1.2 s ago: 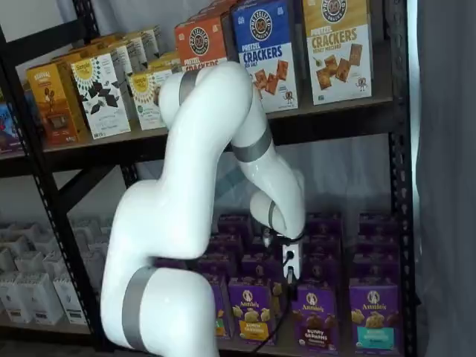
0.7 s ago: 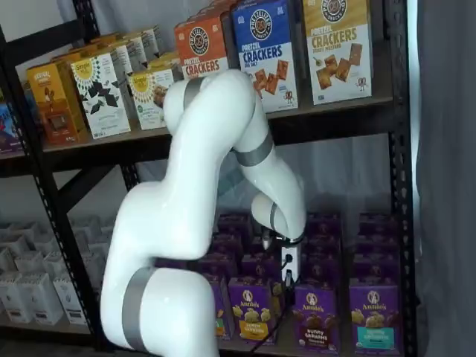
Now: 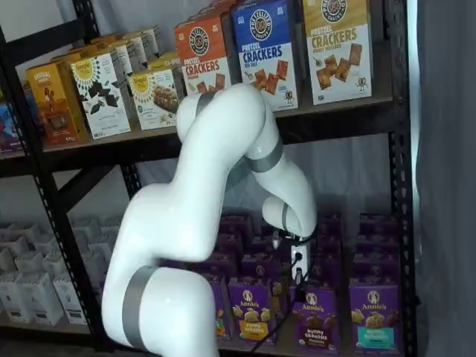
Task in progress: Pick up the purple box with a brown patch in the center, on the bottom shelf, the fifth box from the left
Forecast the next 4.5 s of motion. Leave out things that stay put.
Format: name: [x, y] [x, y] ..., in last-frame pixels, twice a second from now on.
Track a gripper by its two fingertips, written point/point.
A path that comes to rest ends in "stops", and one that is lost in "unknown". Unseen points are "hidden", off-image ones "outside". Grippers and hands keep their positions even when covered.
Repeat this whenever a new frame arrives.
purple box with brown patch: [315, 318] [315, 318] [315, 318] [315, 318] [315, 318] [314, 319] [313, 320] [311, 320] [306, 324] [297, 329]
gripper: [301, 298]/[303, 274] [301, 308]/[304, 284] [304, 310]/[306, 289] [304, 308]/[306, 292] [304, 306]/[305, 293] [304, 305]/[305, 295] [303, 306]/[304, 296] [303, 305]/[303, 296] [296, 307]/[297, 298] [284, 311]/[286, 302]

